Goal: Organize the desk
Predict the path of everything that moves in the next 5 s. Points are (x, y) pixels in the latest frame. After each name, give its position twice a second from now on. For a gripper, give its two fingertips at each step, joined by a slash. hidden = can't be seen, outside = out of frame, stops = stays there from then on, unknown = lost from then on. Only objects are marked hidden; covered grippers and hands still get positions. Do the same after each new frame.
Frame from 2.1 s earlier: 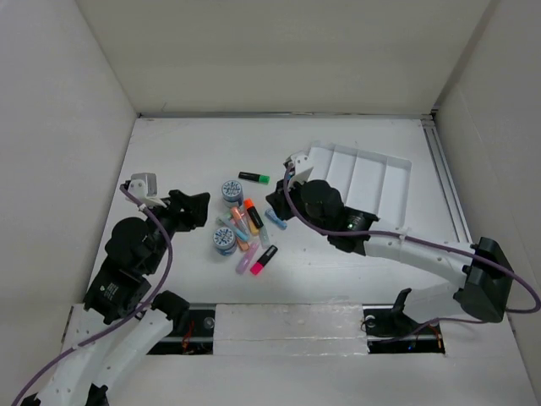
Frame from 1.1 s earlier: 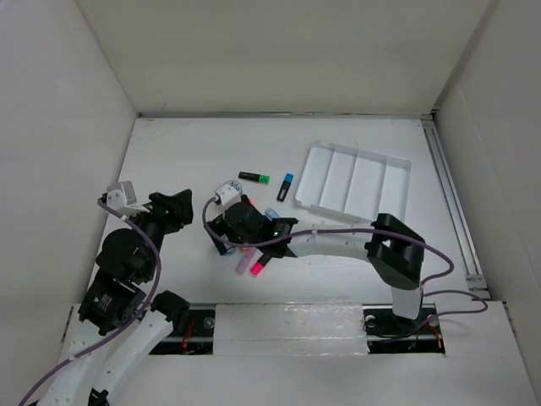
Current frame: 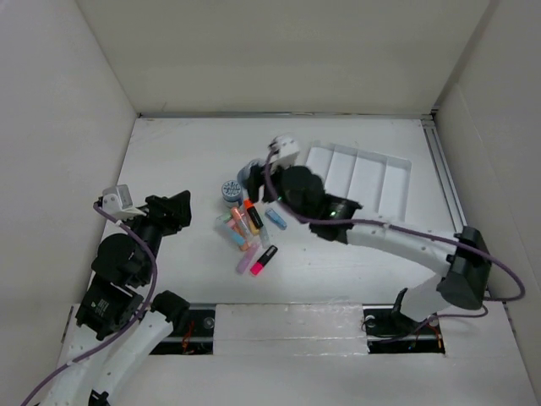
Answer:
blue jar with patterned lid: (251, 173) hidden (366, 167) (372, 167) (374, 167) (374, 167) (374, 167) (374, 167) (374, 167) hidden hidden
blue jar with patterned lid: (232, 193) (232, 193) (232, 193) (232, 193) (232, 193) hidden (232, 193) hidden (319, 168) (362, 189) (359, 196)
pastel blue highlighter: (230, 233) (218, 243) stops
robot's right gripper: (242, 180)/(263, 172) (364, 144)/(383, 152) (363, 161)/(381, 168) (365, 151)/(385, 160) (251, 174)/(276, 168) (220, 196)/(243, 185) (221, 192)/(241, 183) (228, 181)/(247, 176) (336, 166)/(354, 172) (361, 177)/(378, 185) (360, 172)/(367, 175)

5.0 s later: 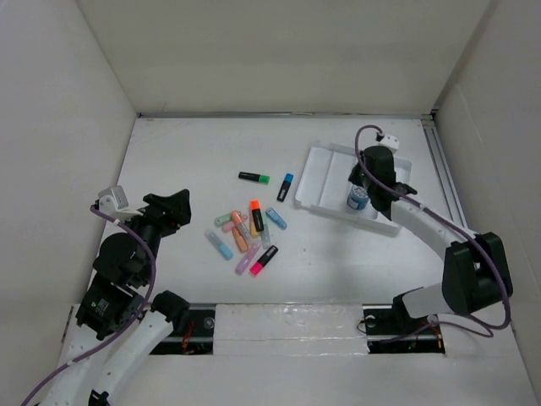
black highlighter with green cap: (254, 178) (254, 178) hidden hidden (290, 143) (317, 157) (318, 171) stops
robot's right gripper: (352, 170)/(352, 170) (257, 180)/(275, 174) (250, 183)/(268, 173) (254, 184)/(259, 181) (286, 149)/(293, 149) (314, 165)/(320, 167) (315, 159)/(330, 166) (274, 172)/(283, 173) (276, 182)/(290, 183) (275, 187)/(285, 187) (275, 178)/(281, 178)

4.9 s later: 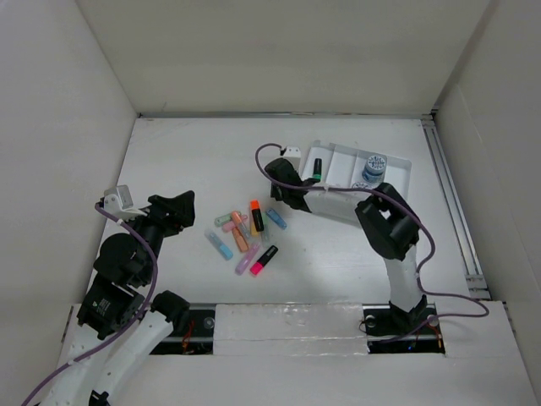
black highlighter with orange cap: (257, 216) (257, 216) (257, 216) (257, 216) (255, 216) (273, 199) (325, 172) (316, 174) stops
robot's right gripper: (276, 187)/(282, 187) (308, 167)/(314, 168) (308, 169)/(321, 173) (251, 210)/(263, 207) (254, 215)/(261, 213) (275, 189)/(278, 189) (321, 170)/(331, 174) (299, 183)/(299, 183) (255, 268)/(276, 260) (245, 261)/(266, 254) (263, 253)/(278, 249)

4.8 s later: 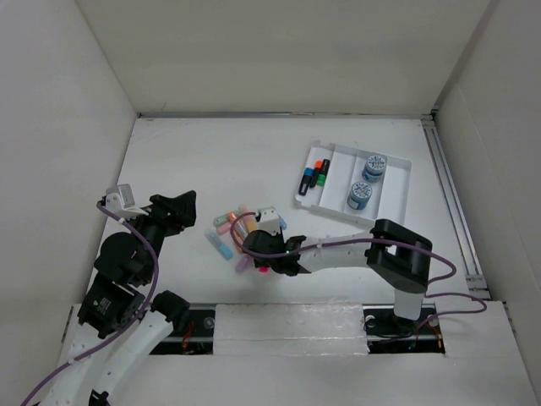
black highlighter with pink cap: (265, 256) (270, 256) (310, 195) (325, 165) (325, 165) (325, 165) (325, 165) (325, 165) hidden (325, 165) hidden
pastel orange and grey highlighter: (239, 228) (239, 228) (239, 228) (239, 228) (239, 228) (239, 228) hidden (239, 215) hidden (340, 178) hidden
robot's right gripper: (258, 254)/(271, 250) (267, 252)/(274, 250) (304, 188)/(312, 189) (319, 156)/(330, 160) (279, 187)/(279, 187) (237, 233)/(249, 227) (233, 226)/(243, 222) (235, 221)/(241, 219) (296, 175)/(303, 176) (339, 167)/(346, 170) (303, 180)/(303, 180)

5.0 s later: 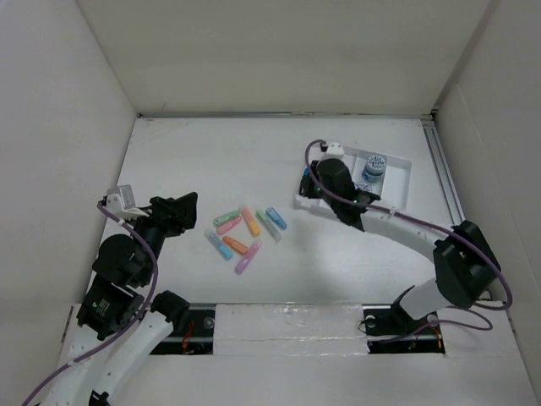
pastel green highlighter: (269, 225) (269, 225) hidden hidden (335, 171) (334, 178) hidden (329, 184) stops
pastel blue highlighter: (219, 244) (219, 244) (219, 244) (219, 244) (219, 244) (219, 244) (219, 244) (219, 244) (219, 244) (229, 243) (310, 190)
robot's right gripper: (303, 180)/(303, 180) (265, 230)/(278, 226) (265, 228)/(273, 226) (270, 205)/(273, 204) (332, 175)/(335, 176) (331, 171)/(342, 176) (282, 197)/(282, 197) (228, 255)/(237, 248) (221, 253)/(231, 246) (230, 248)/(234, 245) (319, 172)/(324, 173)

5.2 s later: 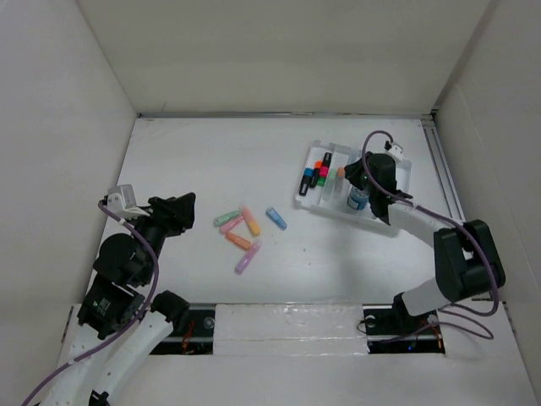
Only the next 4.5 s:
pastel blue highlighter: (351, 163) hidden (339, 172) (339, 172) (339, 172) (339, 172) hidden (339, 172) stops
pastel purple highlighter: (248, 257) (248, 257) (248, 257) (247, 256) (247, 255) hidden (338, 179) (347, 181) stops
robot's right gripper: (345, 167)/(350, 170) (342, 161)/(346, 164) (255, 241)/(270, 237) (233, 262)/(255, 253) (252, 253)/(260, 250) (284, 225)/(291, 224) (343, 171)/(349, 173) (303, 170)/(303, 170) (251, 220)/(266, 214) (250, 223)/(255, 221)

